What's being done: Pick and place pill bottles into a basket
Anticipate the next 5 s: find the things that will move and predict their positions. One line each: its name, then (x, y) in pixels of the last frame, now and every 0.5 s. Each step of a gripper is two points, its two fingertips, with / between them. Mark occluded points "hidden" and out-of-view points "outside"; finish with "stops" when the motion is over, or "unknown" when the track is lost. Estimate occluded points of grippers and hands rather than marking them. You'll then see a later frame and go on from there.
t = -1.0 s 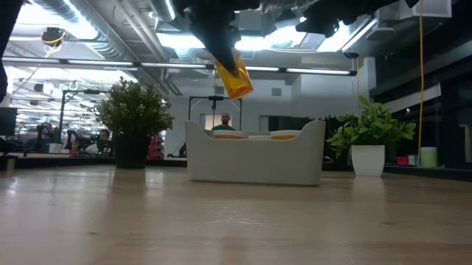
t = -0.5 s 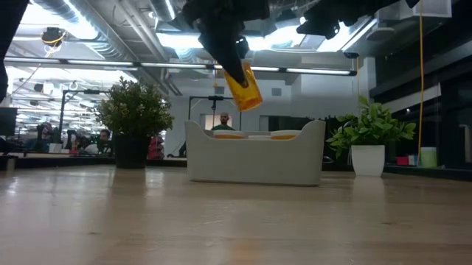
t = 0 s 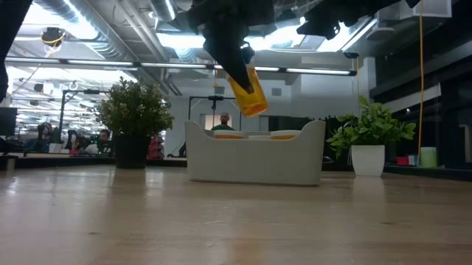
orange pill bottle: (247, 91) (251, 100) (252, 112) (250, 126) (245, 136) (244, 154) stops
orange pill bottle: (285, 155) (285, 155) (289, 155) (296, 155) stops
robot's left gripper: (251, 92)/(246, 87) (256, 105)/(251, 101) (256, 111)/(250, 107) (256, 121)/(251, 117) (252, 134)/(246, 130) (248, 136)/(241, 130) (261, 57)/(258, 48) outside (128, 32)/(128, 13) (121, 70)/(103, 42) (131, 94)/(118, 77)
robot's right gripper: (304, 18)/(297, 31) (305, 20)/(298, 32) (305, 20)/(298, 32) (306, 21)/(298, 34) (307, 21)/(299, 34) (307, 21)/(299, 33) (310, 16)/(301, 29) (355, 5)/(341, 23) (362, 25)/(356, 40) (361, 25)/(356, 40) (361, 29)/(355, 45)

